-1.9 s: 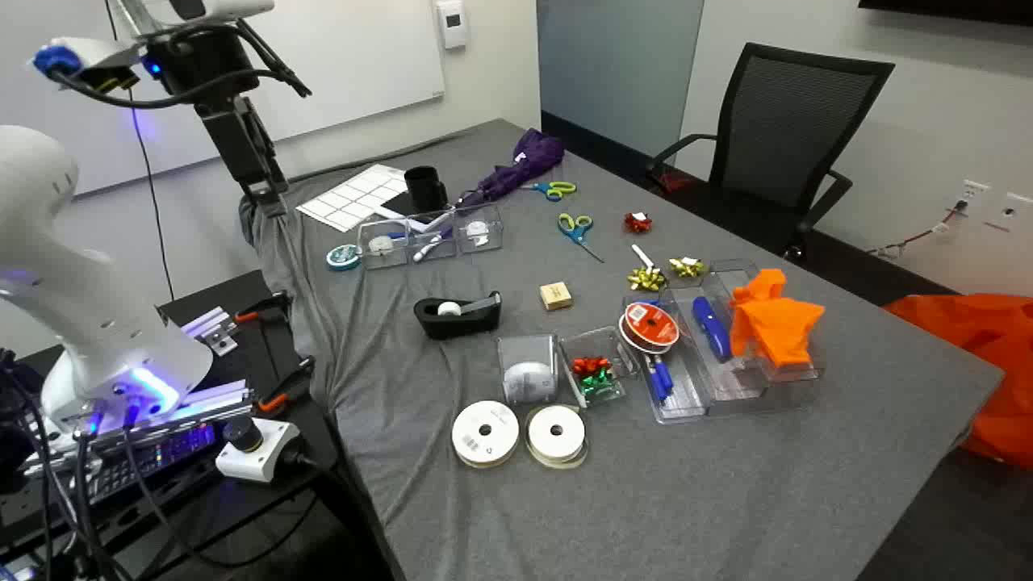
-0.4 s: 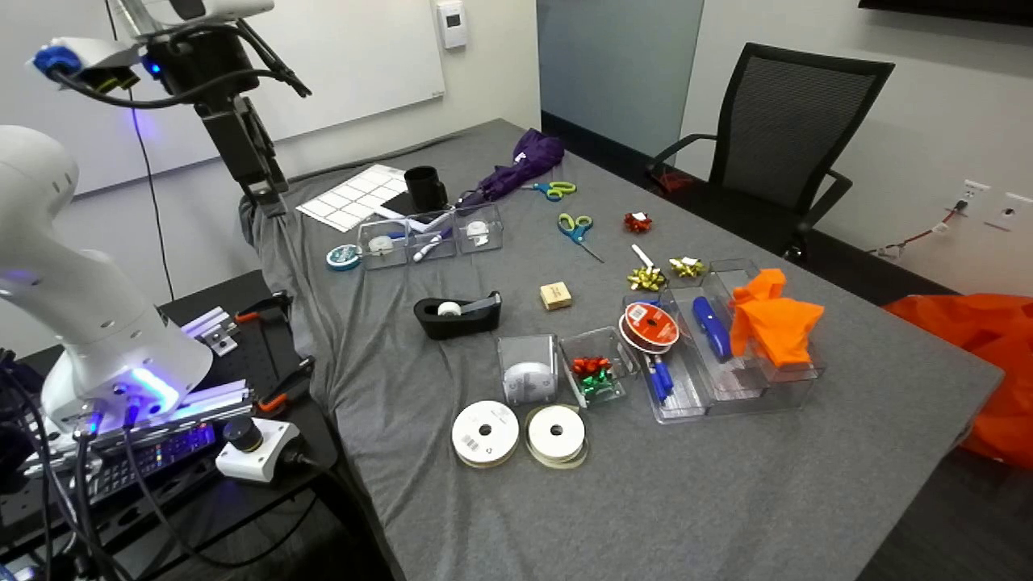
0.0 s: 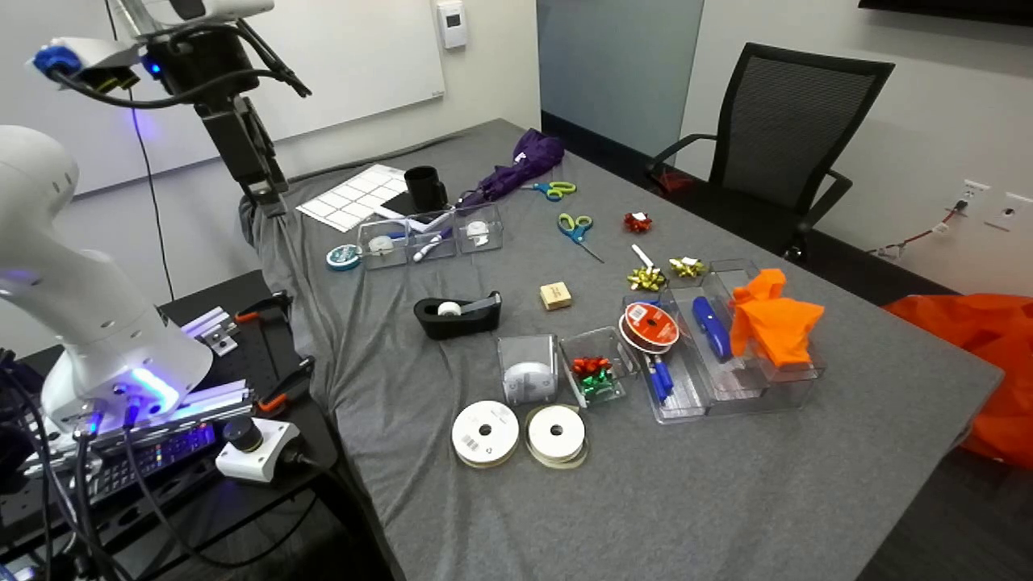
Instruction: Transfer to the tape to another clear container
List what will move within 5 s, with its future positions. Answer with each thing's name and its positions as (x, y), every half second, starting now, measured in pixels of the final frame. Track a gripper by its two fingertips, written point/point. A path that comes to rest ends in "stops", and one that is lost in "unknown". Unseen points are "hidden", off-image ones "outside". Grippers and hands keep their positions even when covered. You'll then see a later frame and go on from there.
gripper: (279, 209)/(281, 190) (279, 209)/(281, 190) (279, 209)/(281, 190) (279, 209)/(281, 190) (279, 209)/(281, 190) (279, 209)/(281, 190) (282, 207)/(292, 188) (342, 205)/(356, 188) (424, 225)/(433, 208) (482, 234)/(489, 219) (487, 232)/(494, 218)

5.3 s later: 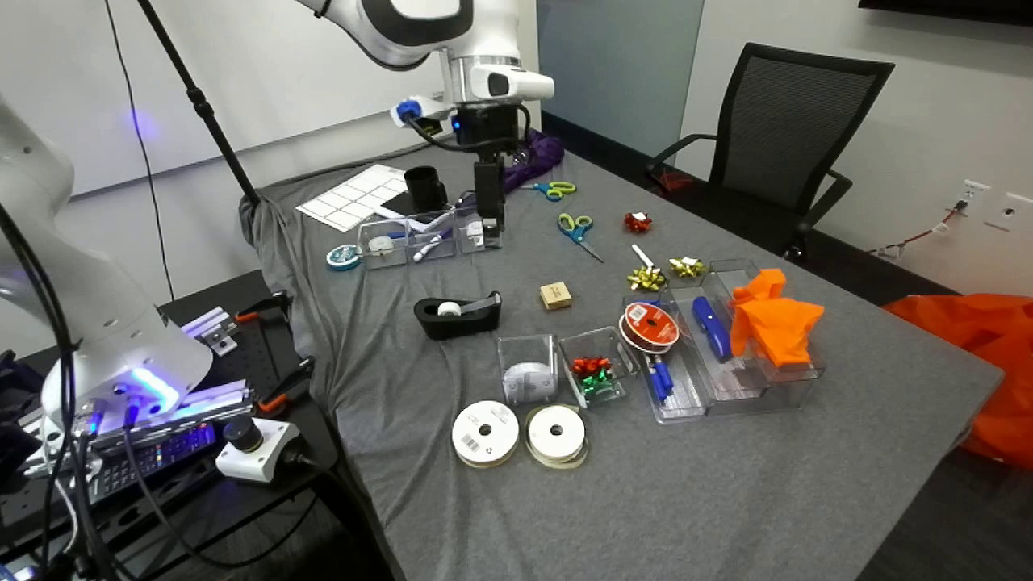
small clear square container: (528, 370) (528, 370) (528, 370) (530, 370) (525, 359) (513, 339) (500, 319) (493, 300) (489, 281) (485, 263) (483, 261)
white tape roll: (528, 382) (528, 382) (528, 382) (528, 382) (520, 372) (507, 352) (493, 332) (487, 313) (486, 295) (486, 277) (484, 276)
gripper: (495, 243)/(498, 230) (529, 298)/(525, 284) (549, 339)/(543, 328) (557, 353)/(553, 344) (558, 360)/(557, 357) (557, 359)/(557, 359) (523, 327)/(523, 327) (508, 278)/(508, 279) (510, 257)/(510, 258) (506, 244)/(506, 245) (504, 246)/(504, 247)

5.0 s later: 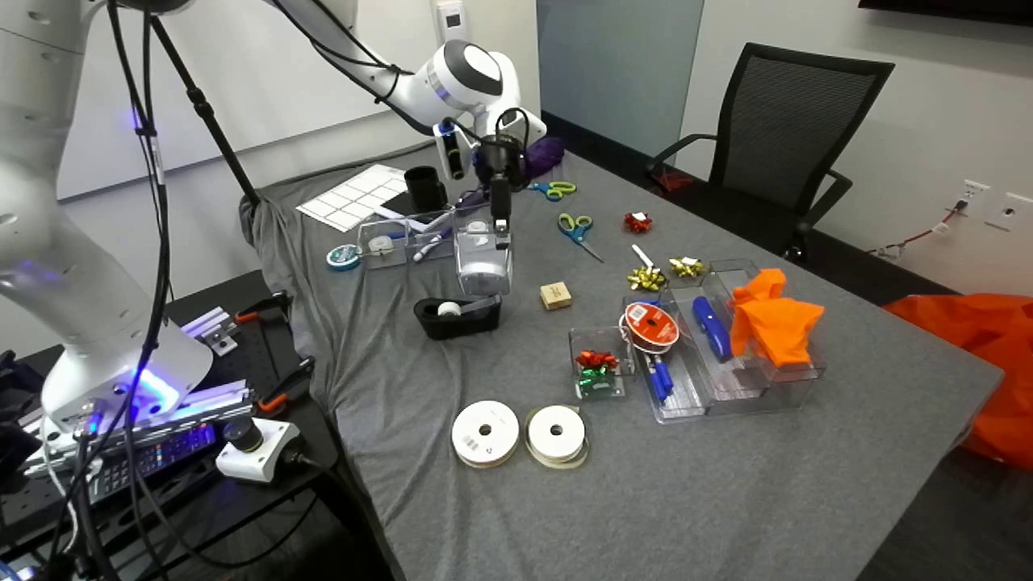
small clear square container: (483, 261) (472, 252) (465, 236) (451, 222) (437, 208) (427, 190) (431, 160) (443, 162) (460, 194) (463, 210) (452, 234)
white tape roll: (484, 276) (476, 264) (471, 245) (457, 229) (442, 213) (429, 199) (424, 201) (431, 239) stops
gripper: (504, 246)/(504, 247) (490, 230)/(490, 231) (477, 214)/(477, 215) (463, 212)/(463, 213) (442, 191)/(442, 192) (432, 163)/(433, 164) (430, 125)/(430, 126) (444, 130)/(444, 132) (465, 167)/(464, 168) (473, 185)/(472, 186) (476, 206)/(475, 206)

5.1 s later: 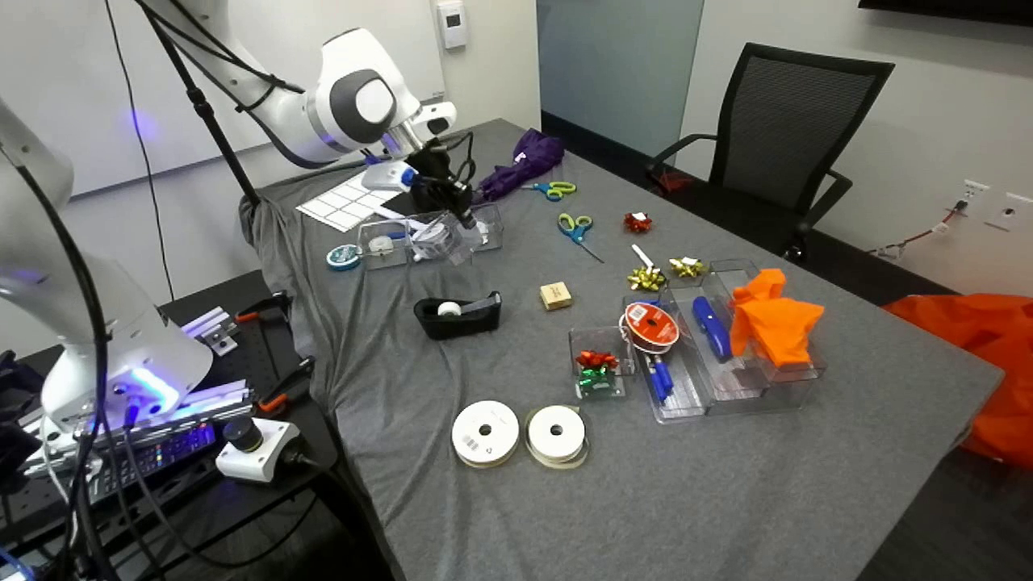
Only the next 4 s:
small clear square container: (449, 240) (445, 245) (445, 251) (462, 264) (460, 260) (458, 256) (460, 254) (470, 260) (478, 266)
gripper: (470, 224)/(469, 224) (454, 233)/(453, 233) (473, 236)/(472, 236) (489, 250)/(487, 250) (488, 247)/(486, 246) (480, 240)/(479, 240) (487, 247)/(486, 246) (497, 255)/(496, 255) (509, 264)/(502, 259)

